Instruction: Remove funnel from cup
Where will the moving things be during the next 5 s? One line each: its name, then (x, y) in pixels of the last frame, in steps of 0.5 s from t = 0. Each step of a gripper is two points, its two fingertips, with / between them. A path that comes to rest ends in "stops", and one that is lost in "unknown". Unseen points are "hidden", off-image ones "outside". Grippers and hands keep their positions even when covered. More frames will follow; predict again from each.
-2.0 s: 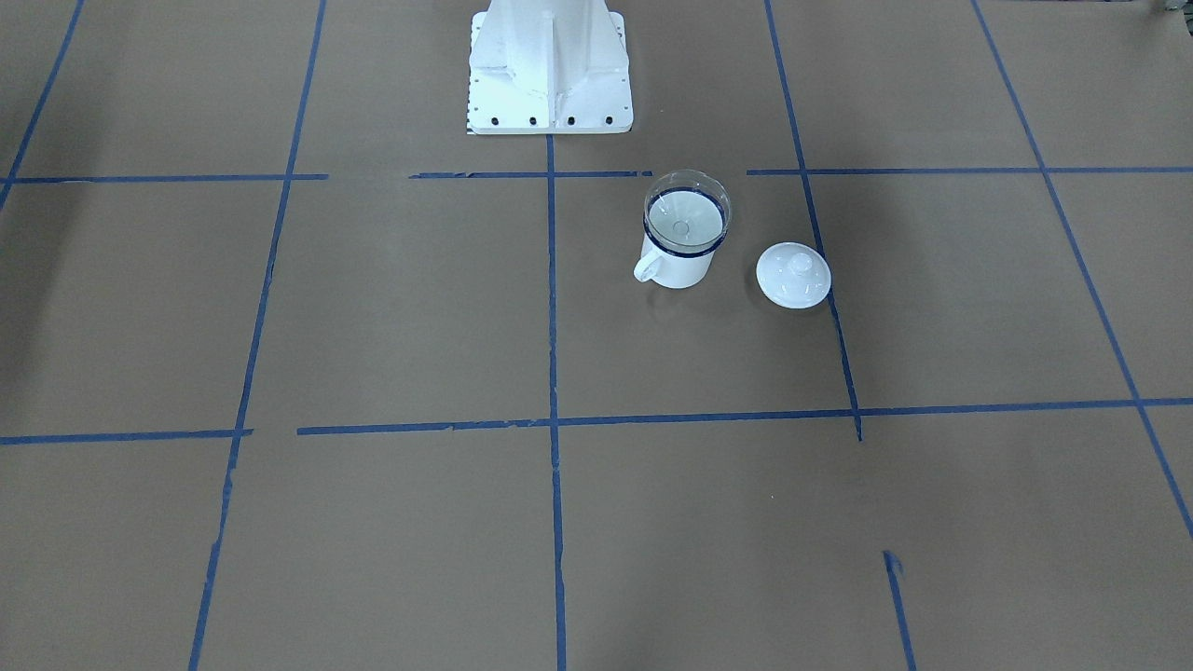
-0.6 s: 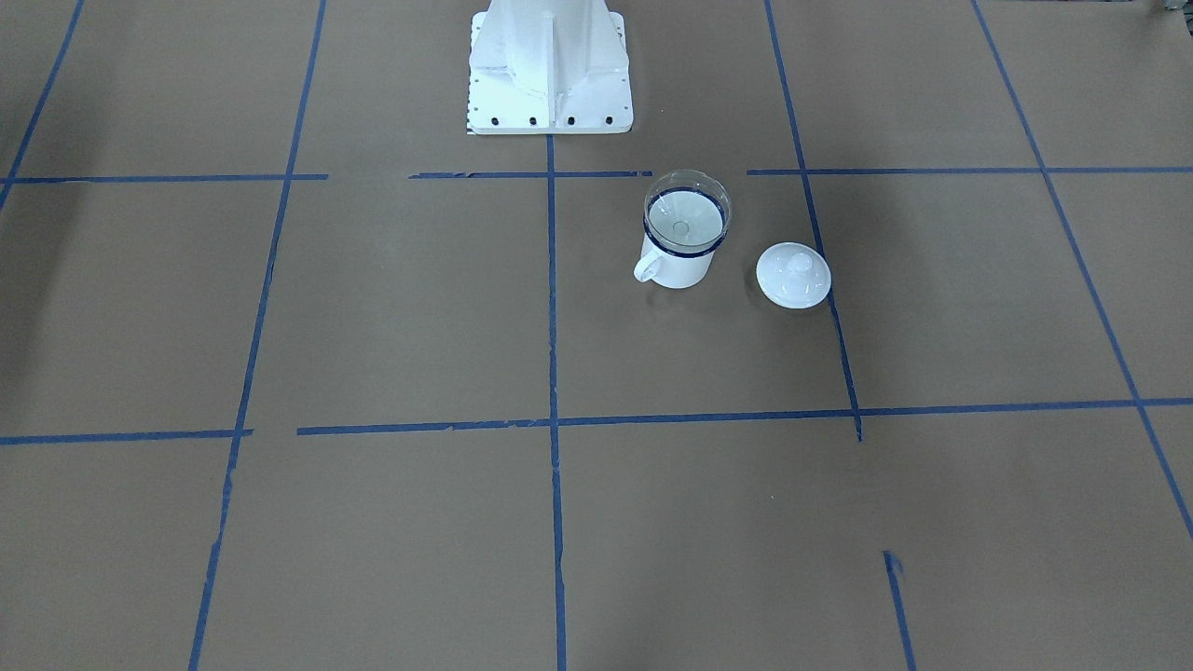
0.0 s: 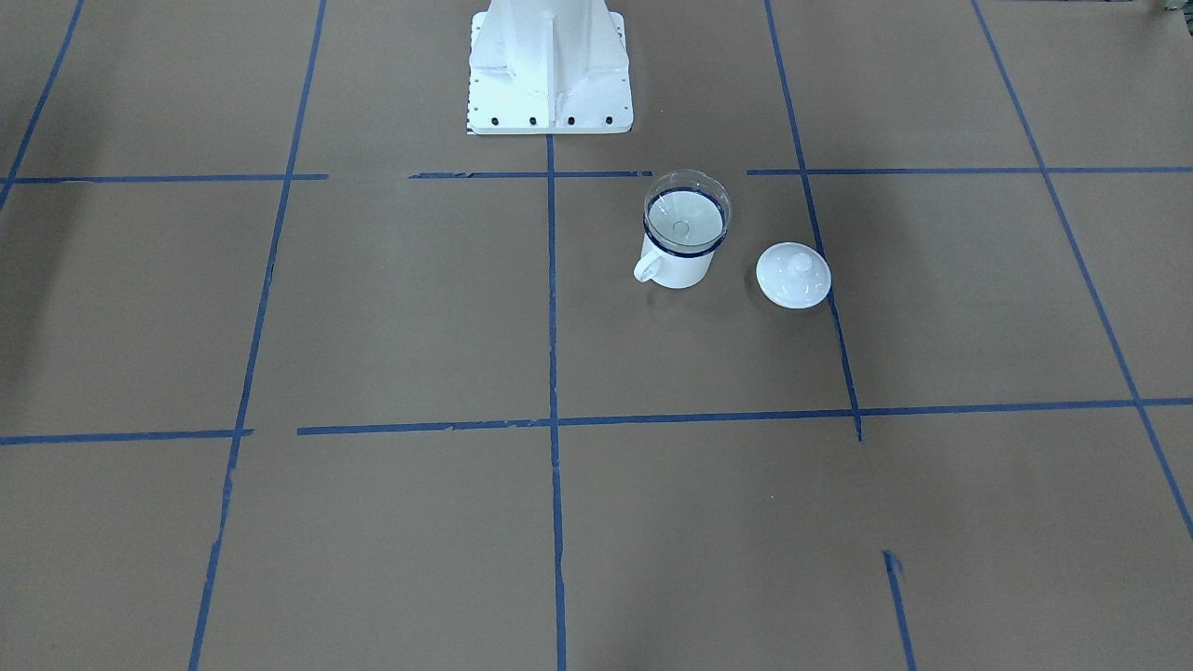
robot's left gripper: outside outside outside (1167, 253)/(1110, 264) (971, 276)/(925, 311) (807, 254)/(750, 288) (730, 230)/(676, 260) (690, 219)/(642, 245) (663, 224)/(644, 234) (641, 219)/(639, 221) (642, 205)/(639, 206)

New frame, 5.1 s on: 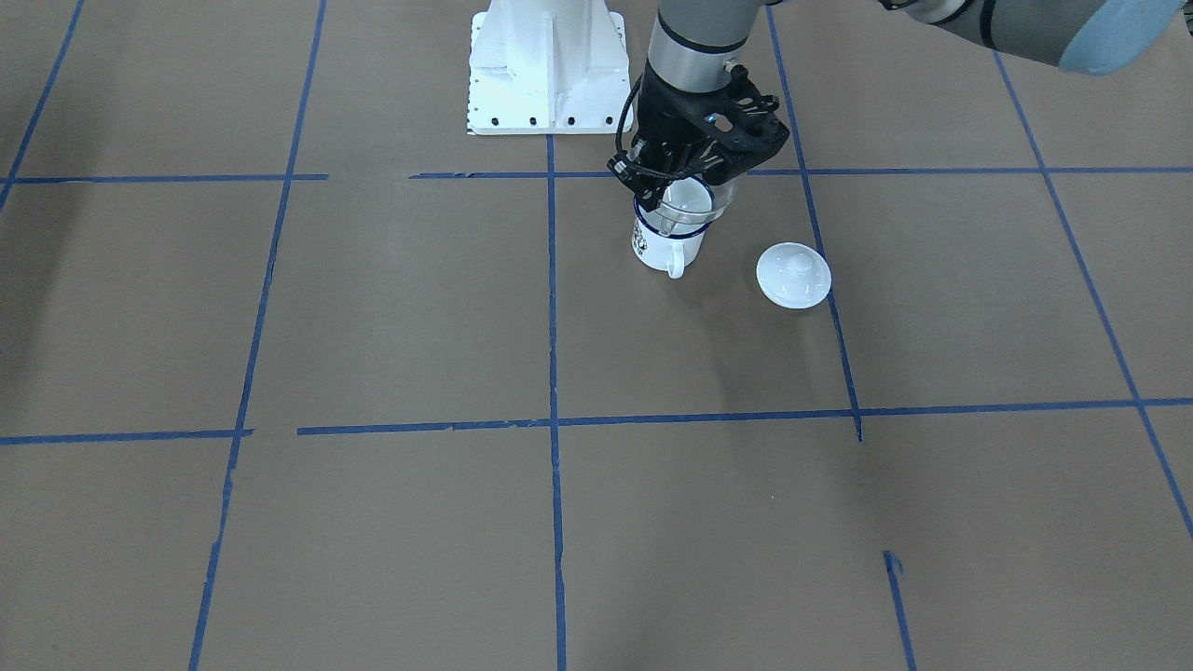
clear funnel: (692, 198) (764, 234) (804, 350) (837, 481) (831, 515) (815, 524) (798, 532) stops
robot's left gripper: (652, 208)/(649, 210) (742, 269)/(740, 270) (800, 397)/(797, 399) (818, 509)/(817, 510) (806, 544)/(805, 545) (791, 556)/(790, 557) (789, 543)/(779, 554) (818, 506)/(792, 527) (824, 487)/(791, 509) (856, 389)/(809, 413) (889, 290)/(838, 316)

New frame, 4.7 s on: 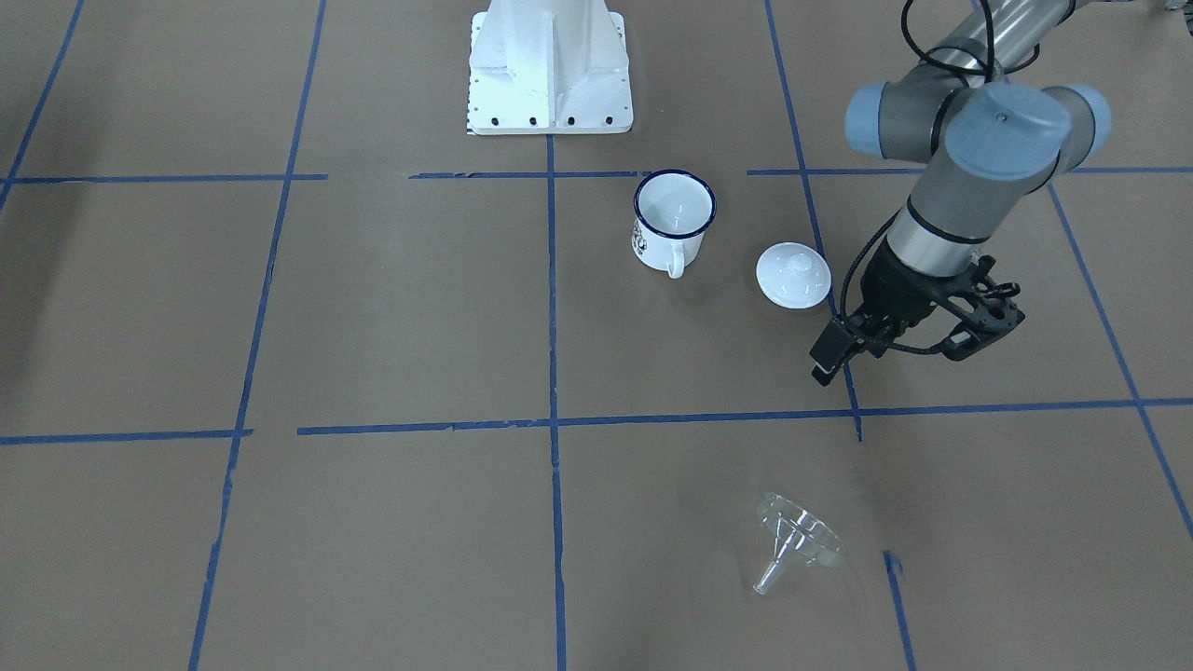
white round lid: (794, 274) (794, 274) (794, 274) (794, 274) (794, 274) (794, 274) (790, 272) (786, 268) (764, 254) (720, 225) (678, 198)
robot's left gripper: (871, 356)/(821, 381) (884, 264)/(834, 290) (826, 221)/(782, 250) (818, 228)/(774, 255) (823, 247)/(777, 271) (821, 253)/(780, 276) (809, 261)/(788, 273) (808, 269)/(789, 280) (775, 229)/(757, 242) (711, 193)/(694, 207) (693, 179)/(676, 194)

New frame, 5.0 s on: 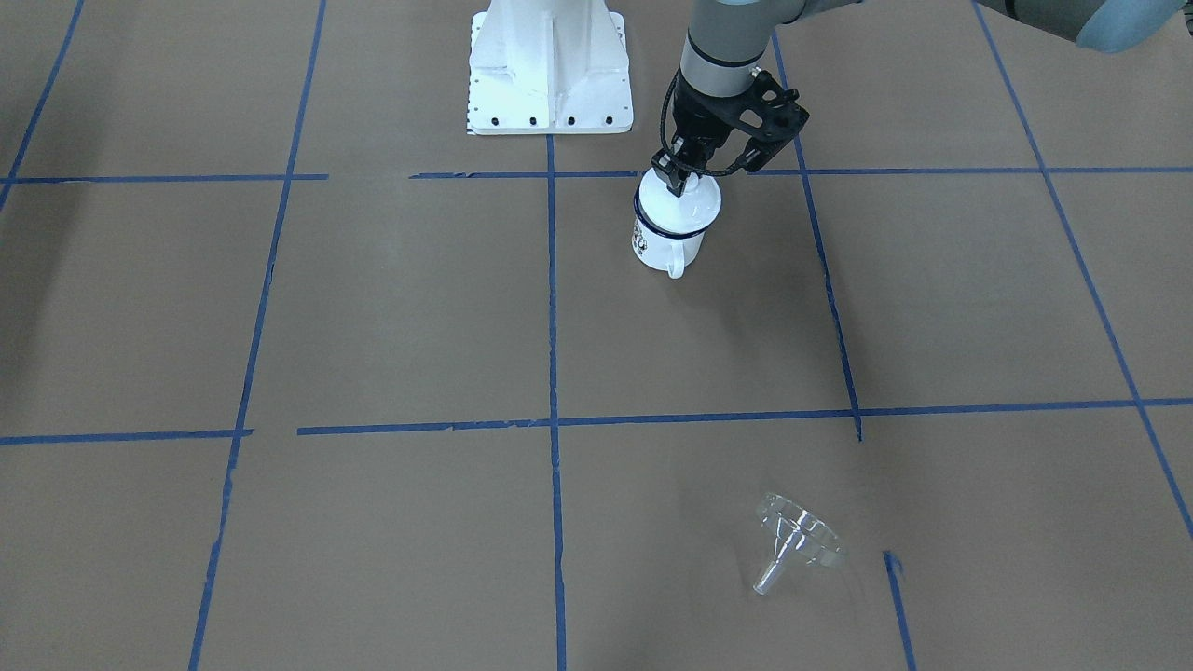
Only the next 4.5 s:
robot's left gripper: (693, 180)/(676, 194) (693, 179)/(676, 194) (692, 180)/(675, 195) (695, 187)/(678, 203) (711, 169)/(666, 207) (837, 224)/(775, 248) (1096, 292)/(1019, 299) outside outside outside

